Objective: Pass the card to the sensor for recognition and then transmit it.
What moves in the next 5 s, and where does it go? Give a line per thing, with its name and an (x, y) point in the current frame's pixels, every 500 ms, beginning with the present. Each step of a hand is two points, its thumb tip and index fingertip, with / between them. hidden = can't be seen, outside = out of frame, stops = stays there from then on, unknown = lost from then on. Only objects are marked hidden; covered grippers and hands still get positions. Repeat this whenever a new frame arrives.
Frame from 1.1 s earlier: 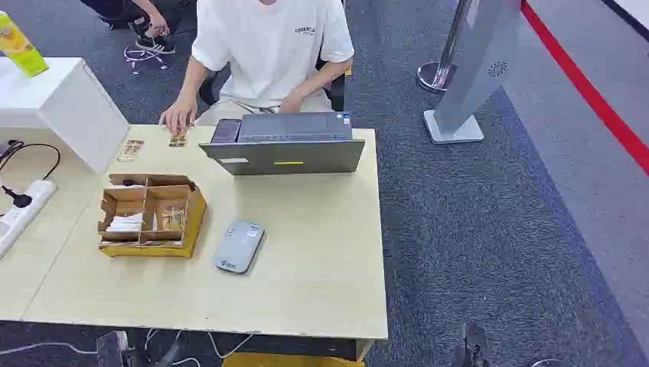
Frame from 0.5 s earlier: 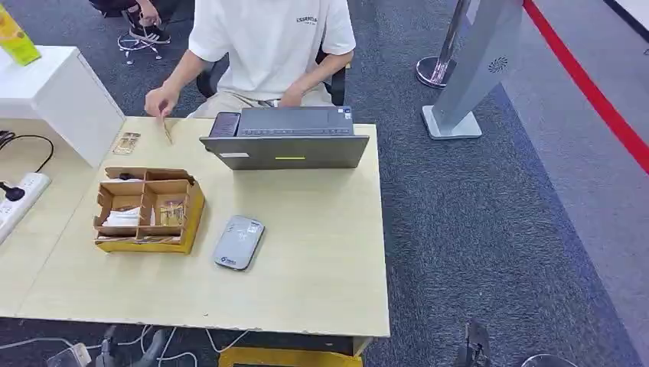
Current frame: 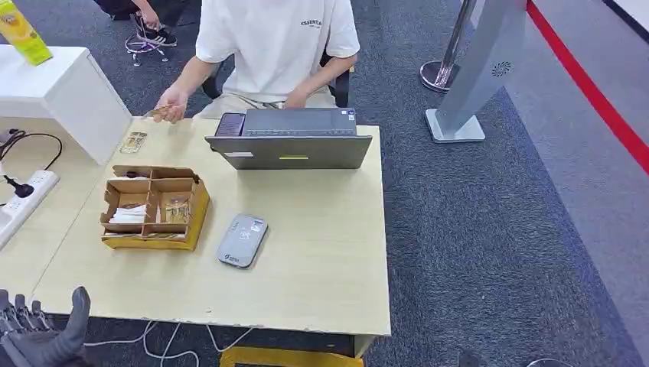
small gold patterned card: (155, 112) (162, 115) (153, 121) (118, 137) (92, 153) (107, 170) hidden (122, 113) (170, 116) (249, 169) (255, 182)
left robot hand: (81, 290)/(37, 303) (69, 340)/(30, 365) outside outside (41, 238)/(7, 235) (99, 189)/(39, 162) (118, 145)/(107, 136) (124, 116)/(117, 99) (167, 118)/(164, 102) (248, 171)/(254, 158) (253, 184)/(259, 173)
human hand on the left: (158, 109)/(156, 120) (162, 111)/(160, 125) (154, 115)/(153, 126) (125, 126)/(123, 137) (105, 138)/(102, 149) (119, 153)/(119, 164) (121, 139)/(125, 150) (203, 109)/(208, 121) (208, 108)/(215, 121) (211, 120)/(215, 131) (223, 162)/(214, 176)
human hand on the right: (286, 104)/(289, 113) (286, 104)/(289, 113) (284, 105)/(287, 114) (285, 105)/(288, 114) (286, 105)/(289, 114) (283, 105)/(286, 114) (283, 105)/(286, 114) (283, 105)/(286, 114) (279, 105)/(283, 114) (294, 108)/(300, 119) (351, 121)/(366, 145)

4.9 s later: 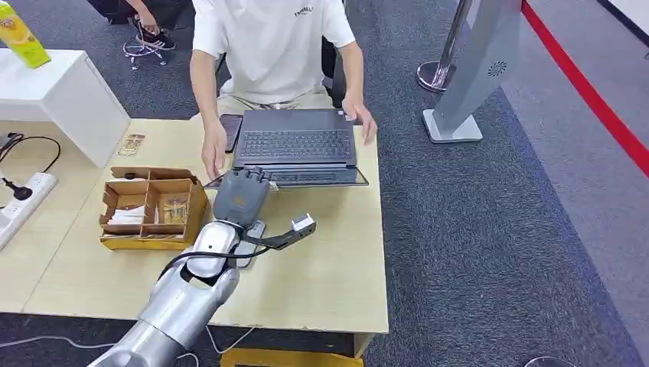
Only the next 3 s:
small gold patterned card: (261, 186) (232, 168) (232, 177) (233, 197) (235, 226) (232, 230) (200, 143)
dark grey laptop: (292, 151) (301, 139) (303, 132) (299, 131) (292, 134) stops
left robot hand: (260, 187)/(267, 175) (227, 174)/(230, 162) (227, 182)/(232, 170) (231, 202)/(237, 191) (238, 231)/(244, 220) (236, 235)/(243, 225) (197, 148)/(199, 137)
human hand on the left: (221, 164)/(213, 178) (230, 154)/(220, 166) (240, 132)/(245, 147) (237, 127)/(248, 140) (227, 133)/(238, 141) (207, 131)/(221, 144) (205, 130)/(199, 140)
human hand on the right: (350, 119)/(366, 142) (358, 129)/(366, 156) (351, 111)/(362, 124) (346, 103)/(358, 112) (343, 103)/(354, 112) stops

